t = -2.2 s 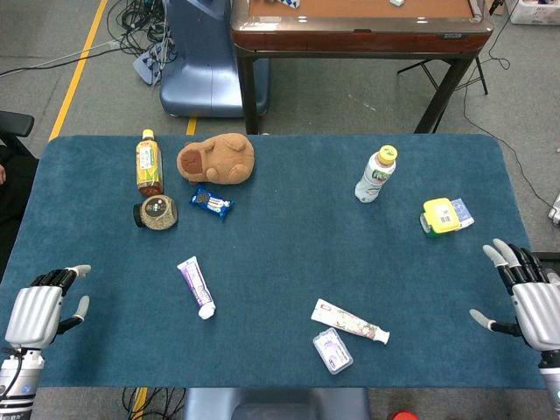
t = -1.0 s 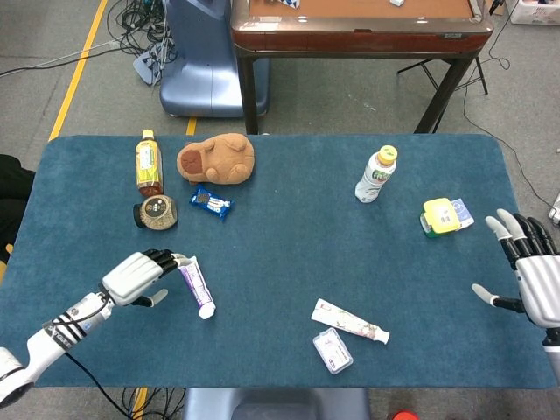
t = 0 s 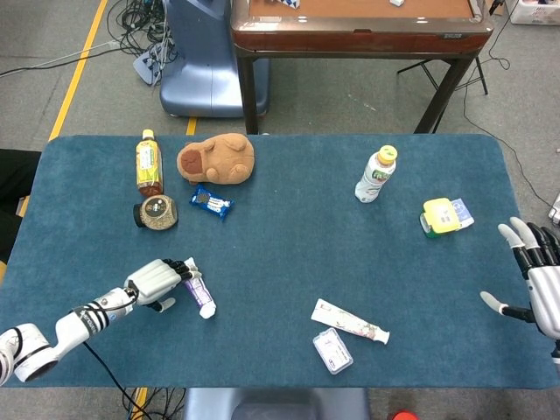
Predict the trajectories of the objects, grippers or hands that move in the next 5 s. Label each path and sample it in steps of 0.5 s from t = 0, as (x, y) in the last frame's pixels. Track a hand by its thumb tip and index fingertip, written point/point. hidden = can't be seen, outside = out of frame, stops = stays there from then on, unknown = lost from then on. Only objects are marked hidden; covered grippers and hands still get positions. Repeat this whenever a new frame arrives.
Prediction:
purple and white toothpaste tube: (199, 288) (190, 285) (190, 285) (190, 285) (191, 283) (192, 279) (192, 277) (192, 275) stops
left robot hand: (173, 300)/(200, 275) (149, 309)/(169, 282) (163, 301)/(178, 271) (178, 299)/(192, 269) (181, 292)/(195, 263) (180, 285)/(193, 255) (183, 284)/(195, 256) (184, 283)/(195, 257) (186, 285)/(194, 264) (186, 283)/(192, 265) (183, 280)/(187, 265)
right robot hand: (482, 294)/(500, 226) (479, 293)/(498, 226) (482, 295)/(502, 228) (489, 298)/(510, 231) (493, 299)/(514, 232) (494, 299)/(517, 233) (496, 300)/(519, 234) (497, 301)/(520, 234) (498, 300)/(521, 234) (500, 302)/(524, 236) (492, 301)/(512, 234)

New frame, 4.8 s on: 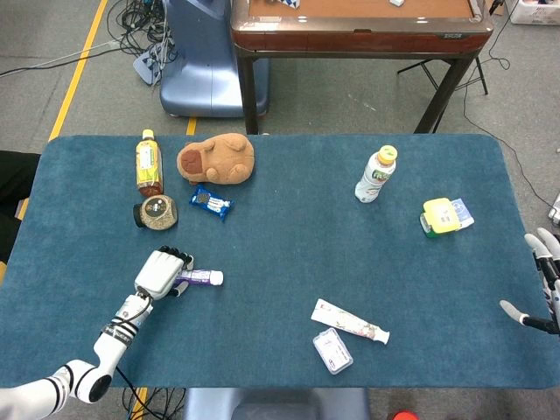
purple and white toothpaste tube: (192, 276) (184, 270) (209, 265) (234, 270) (245, 275) (243, 271) (237, 268) (233, 263) (230, 257) stops
left robot hand: (186, 283)/(191, 267) (178, 275)/(181, 262) (202, 272)/(204, 260) (227, 276)/(229, 263) (237, 280)/(239, 269) (235, 276)/(236, 265) (230, 273)/(231, 262) (224, 268)/(226, 257) (220, 261)/(221, 251) stops
right robot hand: (501, 303)/(526, 236) (477, 298)/(490, 230) (390, 297)/(371, 238) (329, 293)/(302, 257) (301, 290)/(276, 259) (287, 291)/(262, 262) (294, 284)/(271, 255) (296, 281)/(275, 252) (294, 279)/(275, 250) (289, 282)/(270, 251) (279, 293)/(263, 234)

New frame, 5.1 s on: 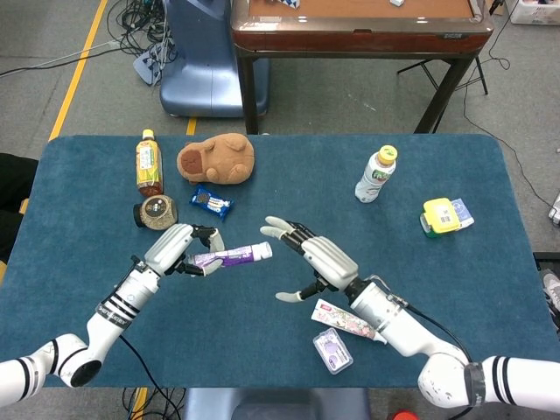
purple and white toothpaste tube: (230, 257) (230, 255) (232, 255) (232, 255) (229, 253) (227, 249) (224, 258) (230, 276) (237, 285) (223, 277) (200, 265)
left robot hand: (220, 261)/(221, 250) (220, 259)/(221, 249) (223, 260)/(224, 249) (223, 259)/(224, 249) (220, 256)/(220, 246) (219, 253)/(218, 242) (216, 262)/(216, 251) (223, 280)/(223, 269) (230, 289)/(234, 276) (219, 278)/(230, 252) (198, 265)/(209, 221)
right robot hand: (277, 296)/(262, 230) (260, 279)/(252, 213) (249, 267)/(242, 205) (250, 242)/(232, 201) (248, 235)/(228, 195) (261, 227)/(236, 186) (270, 235)/(248, 182) (298, 239)/(282, 179) (331, 237)/(321, 177) (352, 240)/(346, 180) (374, 250)/(376, 186)

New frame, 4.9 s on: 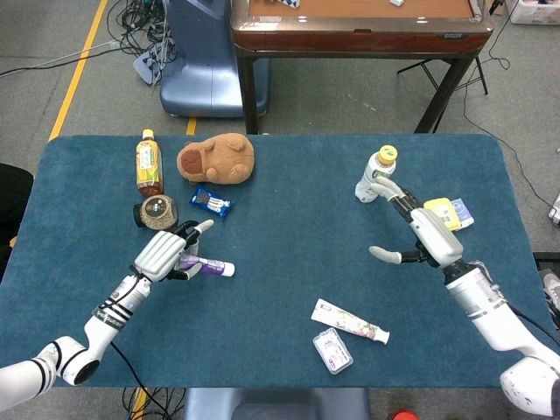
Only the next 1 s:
purple and white toothpaste tube: (203, 265) (189, 265) (189, 265)
left robot hand: (200, 265)/(212, 222) (190, 267)/(199, 215) (141, 270)/(136, 216)
right robot hand: (370, 249)/(372, 186) (389, 255)/(395, 190) (439, 277)/(444, 213)

